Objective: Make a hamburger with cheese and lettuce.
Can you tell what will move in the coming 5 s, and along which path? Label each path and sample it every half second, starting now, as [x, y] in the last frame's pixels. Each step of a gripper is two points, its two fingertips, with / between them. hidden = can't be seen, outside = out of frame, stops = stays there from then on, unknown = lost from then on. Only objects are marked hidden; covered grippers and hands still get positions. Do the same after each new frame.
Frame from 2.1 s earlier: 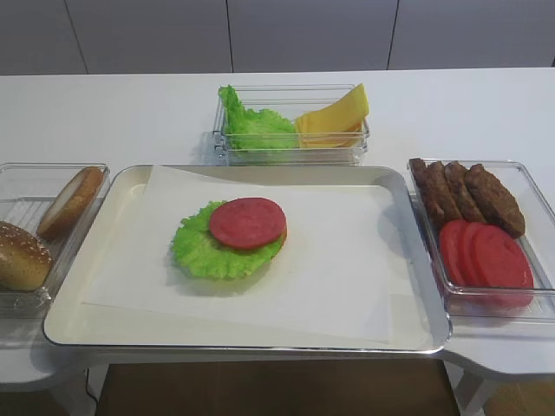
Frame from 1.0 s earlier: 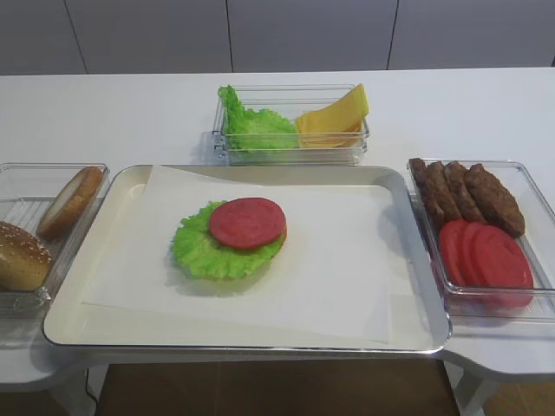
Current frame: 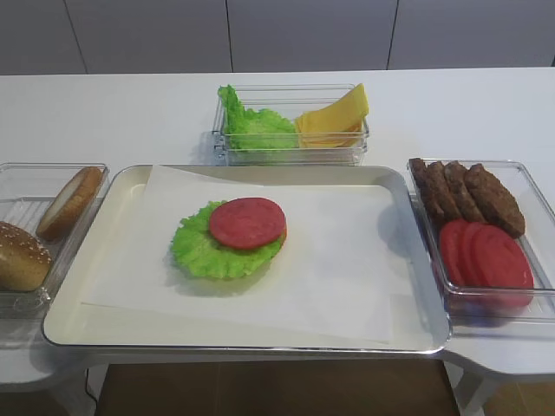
robot's right gripper: outside [553, 101]/outside [451, 155]/[502, 156] [412, 159]/[460, 162] [392, 157]/[436, 159] [386, 161]/[428, 163] [381, 169]/[423, 171] [378, 176]/[420, 179] [378, 176]/[420, 179] [382, 177]/[419, 179] [398, 178]/[416, 178]

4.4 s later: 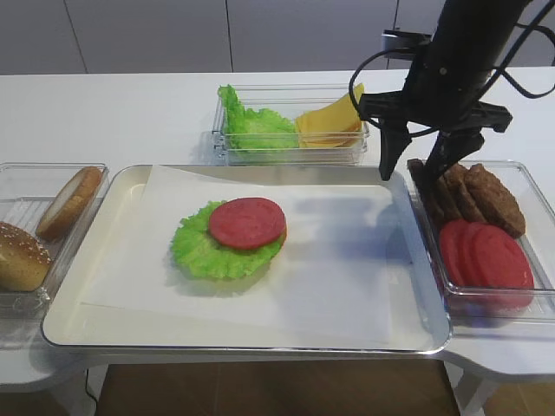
brown meat patty: [425, 191] [432, 188] [439, 186] [445, 183] [447, 180] [442, 165] [439, 143] [424, 129] [377, 133] [351, 128] [334, 131]
clear bin of patties and tomato slices: [488, 238] [493, 234] [498, 230] [502, 227] [505, 226] [499, 222] stops
robot's right gripper: [380, 177]/[420, 179] [395, 178]/[416, 179] [416, 165]/[428, 165] [435, 160]/[446, 159] [438, 159]/[449, 158] [434, 147]/[445, 145] [438, 123]/[449, 122] [427, 105]/[438, 105] [386, 106]/[396, 107] [362, 101]/[371, 102] [332, 99]/[341, 97]

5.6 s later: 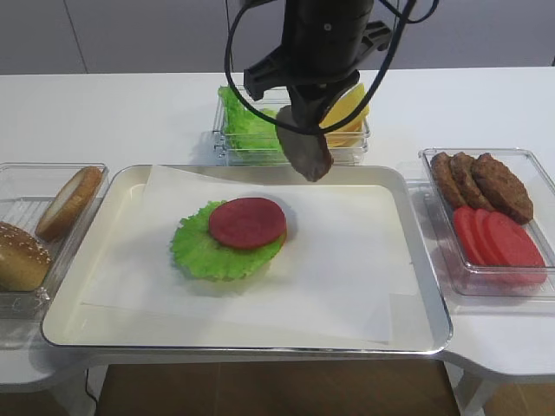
brown meat patty: [304, 143] [281, 172] [269, 169] [271, 161] [267, 161] [266, 166] [274, 180] [277, 166] [260, 173] [254, 183] [247, 193]
robot's right gripper: [299, 123]/[307, 119] [275, 153]/[283, 148] [262, 151]/[270, 145] [263, 145]/[271, 139] [253, 147]/[261, 141] [259, 152]/[266, 145] [264, 167]/[271, 160] [269, 151]/[276, 143] [254, 154]/[261, 147] [252, 168]/[259, 161] [236, 185]/[244, 178]

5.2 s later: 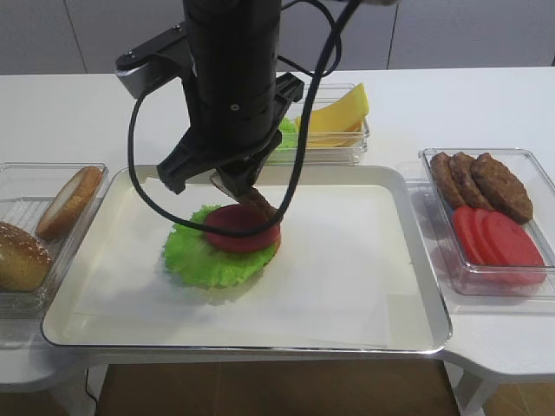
brown meat patty: [245, 197] [242, 200] [238, 212] [235, 223] [232, 232] stops
robot's right gripper: [231, 190]/[239, 183] [229, 195]/[237, 188] [227, 197]/[235, 190] [215, 210]/[239, 190] [211, 212]/[243, 186] [236, 151]/[273, 133] [318, 71]/[357, 61] [373, 49]/[413, 40] [392, 8]/[436, 1] outside outside

